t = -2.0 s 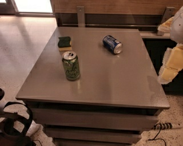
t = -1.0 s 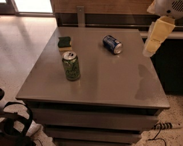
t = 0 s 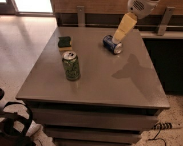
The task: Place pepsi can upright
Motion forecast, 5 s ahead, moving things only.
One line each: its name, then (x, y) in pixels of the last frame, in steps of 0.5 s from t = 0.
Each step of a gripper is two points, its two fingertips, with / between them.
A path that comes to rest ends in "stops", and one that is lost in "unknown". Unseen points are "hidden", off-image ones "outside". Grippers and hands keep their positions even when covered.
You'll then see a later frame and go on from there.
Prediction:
robot gripper with yellow fingers: (115, 42)/(133, 11) (111, 40)/(131, 14) (108, 39)/(129, 17) (101, 40)/(127, 23) (98, 43)/(124, 28) (97, 44)/(123, 30) (97, 46)/(124, 33) (100, 46)/(123, 34) (103, 45)/(120, 36) (105, 44)/(118, 36) (104, 44)/(117, 36)

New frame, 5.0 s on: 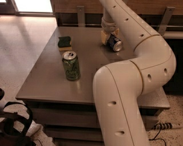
blue pepsi can: (114, 42) (113, 39) (116, 35) (118, 33) (121, 30) (123, 28) (126, 26) (124, 30) (121, 33) (118, 34) (119, 33)
robot gripper with yellow fingers: (104, 44)/(117, 36) (103, 40)/(116, 33) (106, 36)/(118, 29) (109, 32)/(118, 26) (111, 29)/(119, 22) (114, 27)/(121, 20) (117, 25)/(123, 18) (116, 29)/(121, 21) (113, 32)/(120, 24) (112, 33)/(118, 25) (112, 32)/(119, 23)

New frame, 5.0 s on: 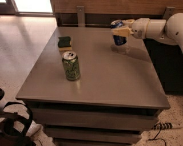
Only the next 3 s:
blue pepsi can: (119, 33) (118, 33) (116, 34) (114, 36) (114, 38) stops
robot gripper with yellow fingers: (112, 32)/(119, 23) (112, 32)/(118, 23) (110, 33)/(117, 24) (109, 35)/(115, 27) (109, 36)/(117, 28) stops

